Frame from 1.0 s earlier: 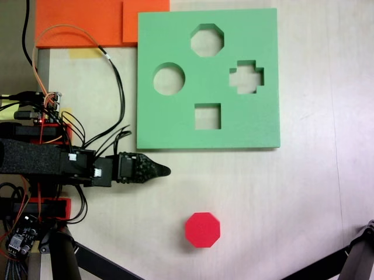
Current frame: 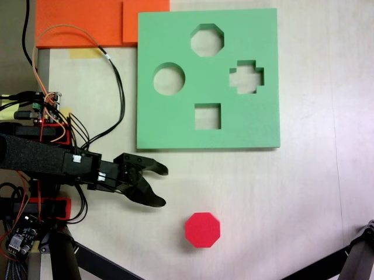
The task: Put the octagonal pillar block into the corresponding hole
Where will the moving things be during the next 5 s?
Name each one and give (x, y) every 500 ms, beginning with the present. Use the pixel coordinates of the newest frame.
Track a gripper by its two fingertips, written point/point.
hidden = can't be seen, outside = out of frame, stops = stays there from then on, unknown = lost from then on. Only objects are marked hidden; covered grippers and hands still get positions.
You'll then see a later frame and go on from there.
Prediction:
red octagonal pillar block: (203, 229) (203, 229) (203, 229) (203, 229) (204, 230) (204, 219) (207, 182) (212, 83) (192, 48) (197, 35) (201, 32)
black robot gripper: (167, 172)/(165, 204) (174, 196)/(167, 239) (188, 207)/(183, 249) (202, 213)/(199, 251) (204, 217)/(200, 247) (203, 205)/(198, 232) (202, 165)/(197, 193) (203, 68)/(199, 99) (185, 34)/(180, 64) (190, 22)/(186, 52) (194, 19)/(191, 49)

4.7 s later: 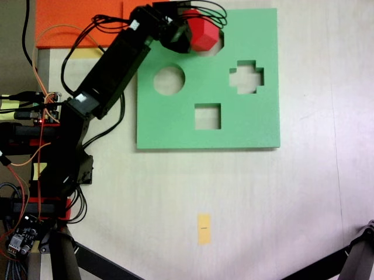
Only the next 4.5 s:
red octagonal pillar block: (199, 30) (202, 33) (205, 36) stops
black robot gripper: (192, 17)/(188, 48) (196, 20)/(192, 50) (200, 23)/(197, 53) (202, 21)/(201, 53) (204, 18)/(204, 52) (205, 15)/(208, 51) (198, 98)/(201, 126) (188, 182)/(189, 193) (169, 179)/(169, 181) (169, 178)/(169, 179)

